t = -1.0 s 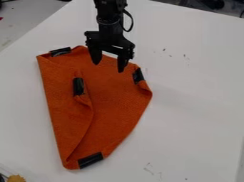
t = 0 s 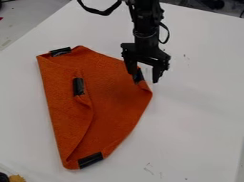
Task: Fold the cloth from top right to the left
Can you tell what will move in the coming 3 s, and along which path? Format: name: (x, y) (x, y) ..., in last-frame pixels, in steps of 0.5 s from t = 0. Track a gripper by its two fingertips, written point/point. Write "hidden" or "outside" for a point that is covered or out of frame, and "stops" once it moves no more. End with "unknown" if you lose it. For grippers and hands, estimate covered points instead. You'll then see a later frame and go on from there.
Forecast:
orange cloth with black tape: (90, 101) (91, 101) (93, 101) (93, 101) (87, 105) (78, 104) (74, 103)
black robot gripper: (132, 75)/(155, 83) (137, 78)/(156, 84) (141, 82)/(149, 82) (135, 80)/(140, 80) (103, 68)/(109, 69) (73, 79)/(78, 78) (63, 84)/(68, 82)

